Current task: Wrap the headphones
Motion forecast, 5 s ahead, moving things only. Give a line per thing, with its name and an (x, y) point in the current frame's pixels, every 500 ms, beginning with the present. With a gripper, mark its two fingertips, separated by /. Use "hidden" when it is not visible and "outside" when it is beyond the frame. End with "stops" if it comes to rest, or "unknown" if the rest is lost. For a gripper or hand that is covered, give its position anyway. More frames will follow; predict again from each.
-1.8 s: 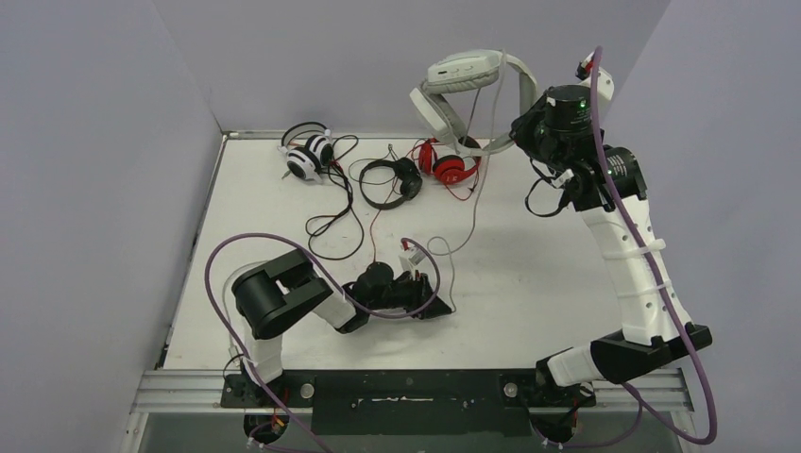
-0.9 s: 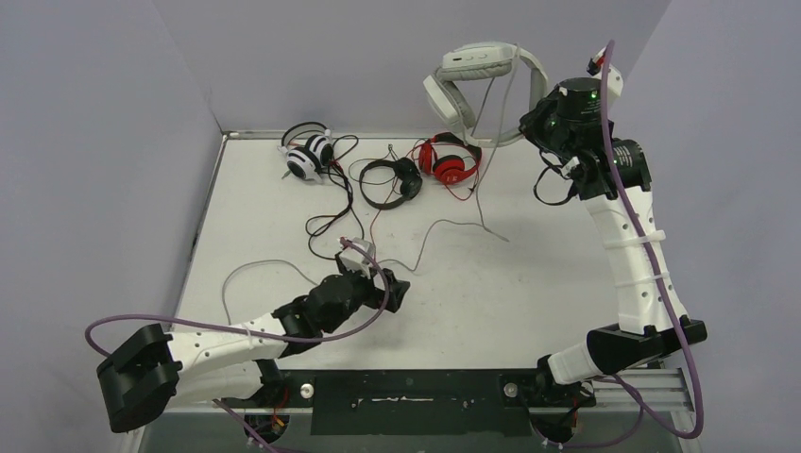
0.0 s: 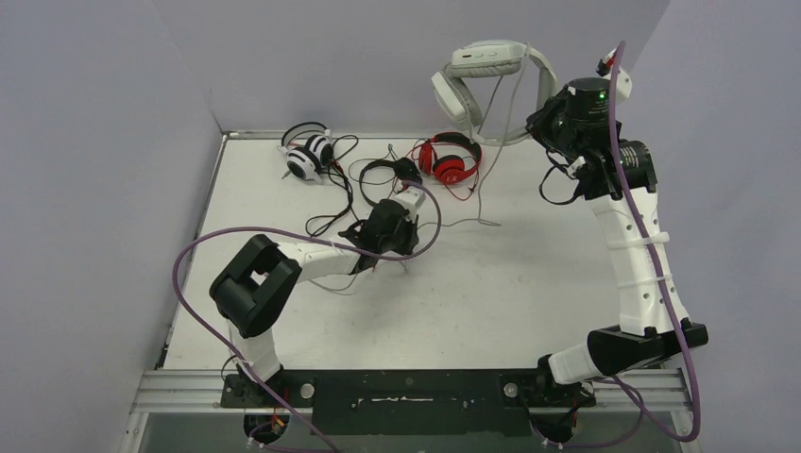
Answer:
white over-ear headphones with grey cable: (493, 90) (574, 85) (595, 76) (581, 81) (537, 95) (532, 96) (531, 95) (525, 105) (519, 116) (465, 165) (424, 230)
robot's left gripper: (415, 239)/(417, 239) (296, 261)/(297, 260) (273, 293)/(298, 268) (339, 222)/(370, 223) (460, 212)/(487, 237) (507, 208)/(531, 236) (515, 214)/(517, 216) (482, 250)/(483, 251) (466, 254)/(467, 255) (432, 246)/(436, 248) (425, 233)/(427, 234)
robot's right gripper: (531, 119)/(536, 123) (601, 123)/(605, 128) (612, 121)/(616, 127) (601, 123)/(604, 129) (565, 129)/(569, 135) (560, 132)/(564, 137) (559, 130)/(563, 136) (565, 134)/(569, 139) (562, 142)/(567, 146) (491, 178)/(496, 181) (452, 221)/(456, 221)

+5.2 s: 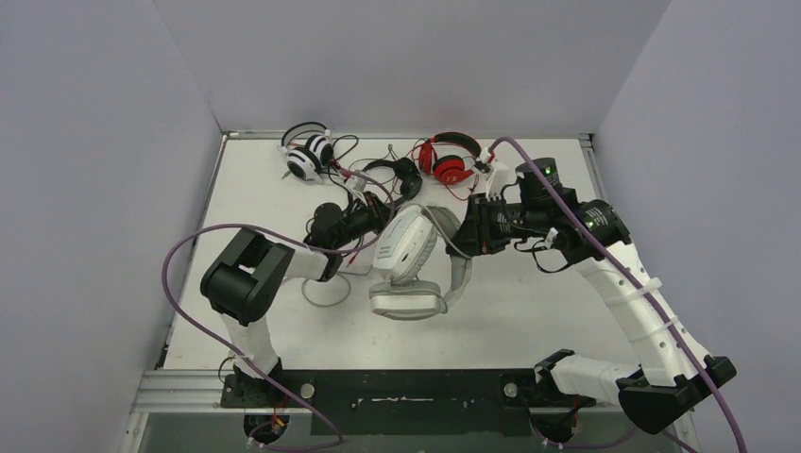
white over-ear headphones with grey cable: (418, 263) (439, 216) (460, 169) (461, 149) (424, 202) (411, 251) (419, 262) (432, 257) (443, 239) (443, 221) (438, 201)
robot's left gripper: (413, 213)/(414, 214) (421, 229)/(422, 229) (427, 273)/(428, 273) (412, 266)/(413, 267) (402, 233)/(403, 233) (403, 206)/(404, 206) (393, 222)/(394, 222) (405, 228)/(406, 229) (427, 223)/(428, 223) (438, 239)/(442, 239) (397, 223)/(416, 234)
robot's right gripper: (448, 248)/(452, 247) (466, 224)/(472, 223) (498, 142)/(504, 144) (512, 153)/(519, 155) (459, 194)/(464, 193) (446, 249)/(451, 246) (459, 253)/(465, 251) (483, 235)/(488, 233) (495, 226)/(501, 225) (492, 220)/(498, 220) (487, 207)/(493, 208)

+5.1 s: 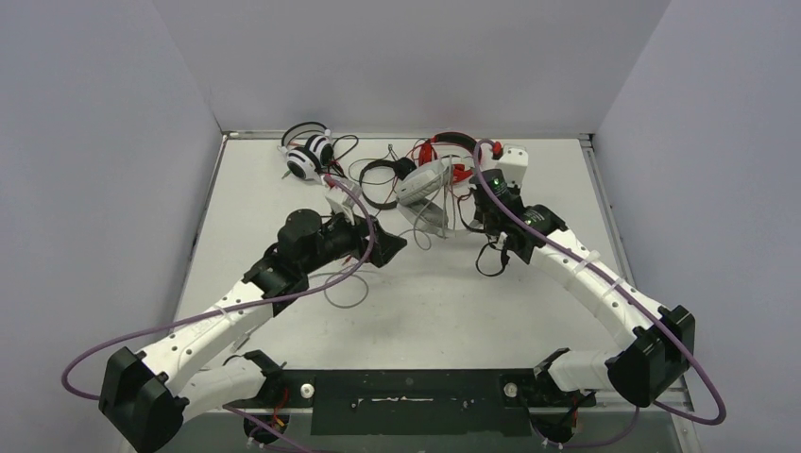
white over-ear headphones with grey cable: (436, 195) (437, 189) (448, 158) (445, 145) (434, 172) (436, 184) (443, 186) (444, 184) (444, 182) (445, 182) (445, 194)
robot's left gripper: (380, 226)/(406, 240) (377, 248)/(400, 262) (423, 284)/(424, 285) (410, 278)/(411, 279) (410, 269)/(412, 270) (407, 227)/(410, 228) (391, 249)/(415, 263) (353, 270)/(383, 282) (394, 286)/(418, 310) (423, 273)/(432, 282) (392, 243)/(393, 243)
robot's right gripper: (487, 203)/(493, 204) (487, 195)/(493, 196) (493, 171)/(499, 174) (492, 156)/(497, 158) (469, 181)/(474, 181) (479, 195)/(484, 196) (487, 189)/(492, 190) (489, 187)/(494, 188) (488, 185)/(494, 186) (489, 184)/(494, 185) (486, 196)/(491, 196)

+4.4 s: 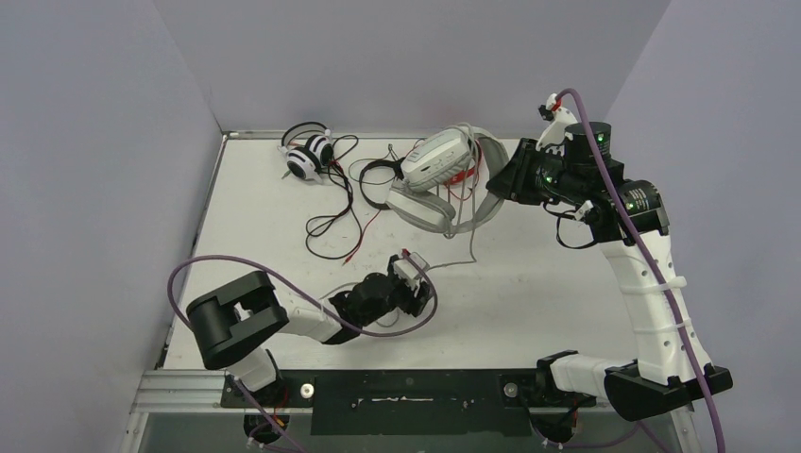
white over-ear headphones with grey cable: (446, 180) (445, 193) (437, 212) (417, 261) (421, 273) (431, 264) hidden (436, 215) (419, 192) (420, 157) (435, 135)
robot's left gripper: (419, 275)/(434, 290) (396, 246)/(397, 246) (380, 237)/(381, 237) (398, 204)/(399, 205) (398, 227)/(399, 228) (409, 233)/(410, 234) (434, 240)/(435, 241) (441, 245)/(445, 249) (444, 256)/(451, 263) (440, 278)/(447, 284) (431, 286)/(436, 289)
robot's right gripper: (489, 184)/(494, 185) (485, 194)/(490, 194) (484, 208)/(489, 209) (454, 258)/(459, 256) (456, 266)/(462, 262) (480, 229)/(486, 226) (483, 221)/(489, 220) (469, 219)/(475, 220) (464, 203)/(470, 205) (464, 166)/(470, 168) (480, 152)/(486, 155)

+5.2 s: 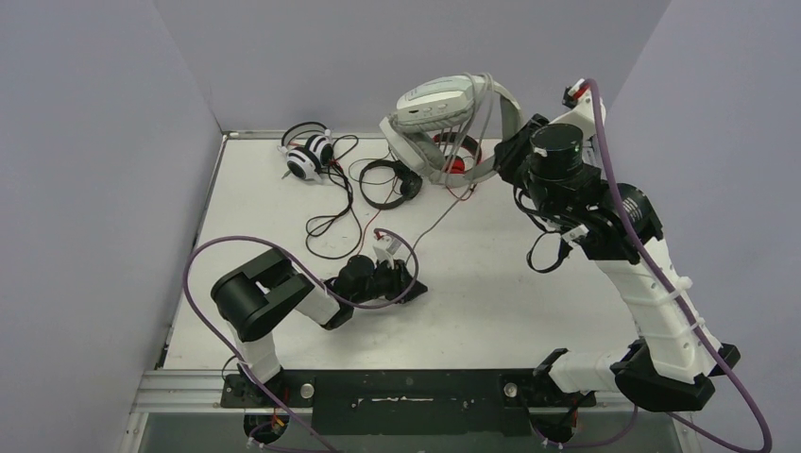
white over-ear headphones with grey cable: (449, 130) (475, 133) (460, 175) (412, 272) (419, 282) (434, 248) (439, 221) (435, 211) (433, 204) (434, 200) (435, 196)
robot's left gripper: (422, 285)/(427, 287) (418, 285)/(419, 285) (407, 271)/(407, 271) (399, 216)/(400, 216) (396, 219)/(396, 219) (412, 232)/(413, 232) (432, 238)/(433, 239) (445, 252)/(449, 253) (437, 272)/(447, 277) (436, 289)/(444, 294) (435, 290)/(436, 291)
robot's right gripper: (499, 146)/(506, 149) (531, 147)/(538, 150) (516, 162)/(523, 163) (446, 255)/(451, 252) (463, 260)/(468, 257) (488, 234)/(494, 234) (481, 224)/(487, 224) (477, 219)/(483, 220) (475, 211)/(480, 212) stops

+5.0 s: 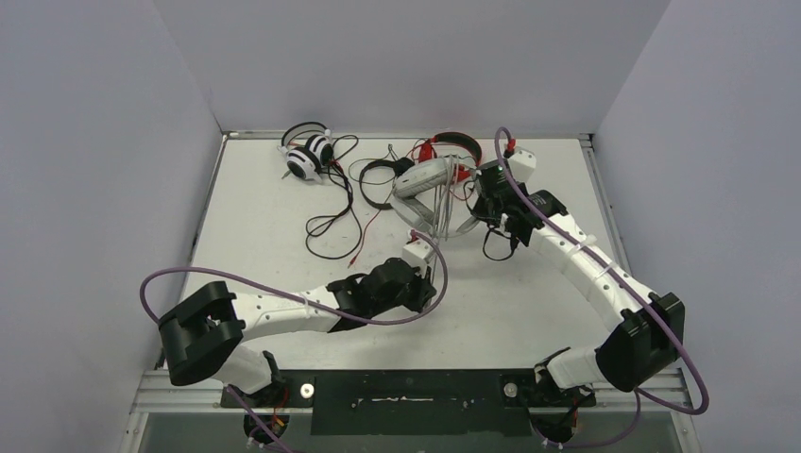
white over-ear headphones with grey cable: (436, 195) (455, 200) (475, 204) (498, 200) (513, 198) (510, 204) (506, 222) (506, 237) (501, 247) stops
robot's left gripper: (434, 290)/(435, 291) (436, 283)/(438, 284) (441, 285)/(448, 290) (452, 278)/(463, 285) (483, 299)/(483, 299) (491, 273)/(492, 273) (496, 263)/(497, 263) (495, 267)/(496, 267) (471, 274)/(472, 273) (426, 281)/(431, 280) (394, 259)/(404, 257)
robot's right gripper: (479, 207)/(485, 210) (483, 214)/(488, 217) (503, 237)/(507, 242) (536, 232)/(539, 237) (535, 232)/(538, 237) (532, 239)/(535, 244) (530, 252)/(533, 257) (525, 271)/(528, 276) (523, 284)/(527, 288) (515, 272)/(533, 291) (505, 252)/(534, 265)

